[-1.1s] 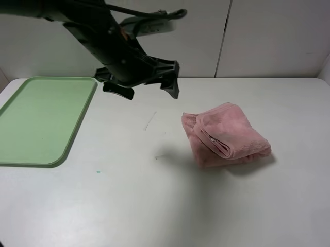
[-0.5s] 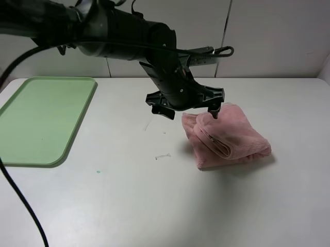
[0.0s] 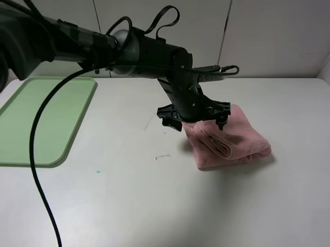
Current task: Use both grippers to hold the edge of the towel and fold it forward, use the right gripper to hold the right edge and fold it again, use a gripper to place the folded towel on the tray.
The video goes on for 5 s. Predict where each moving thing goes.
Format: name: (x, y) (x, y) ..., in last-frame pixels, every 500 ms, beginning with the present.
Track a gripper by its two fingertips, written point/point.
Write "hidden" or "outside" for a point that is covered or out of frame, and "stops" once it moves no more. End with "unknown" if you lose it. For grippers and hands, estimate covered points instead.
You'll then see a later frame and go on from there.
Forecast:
folded pink towel: (225, 136) (225, 136) (225, 136) (228, 138) (228, 139) (218, 142) (195, 133) (168, 120) (140, 108) (112, 96) (85, 97)
black robot gripper: (180, 131)/(221, 130) (184, 135)/(224, 133) (189, 139)/(227, 136) (198, 141)/(215, 139) (201, 142)/(211, 141) (193, 137)/(203, 138) (175, 118)/(185, 121) (152, 100)/(163, 103) (124, 87)/(136, 91) (96, 75)/(109, 80) (67, 77)/(81, 82)

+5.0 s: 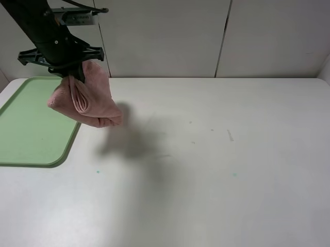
folded pink towel: (87, 98) (67, 88) (56, 90) (51, 98) (44, 110) (40, 116) stops
black robot gripper: (69, 78)/(83, 82) (48, 71)/(62, 74) (35, 76)/(49, 78) (26, 94)/(40, 92) (14, 111)/(43, 102) (2, 119)/(44, 107) outside outside outside outside outside

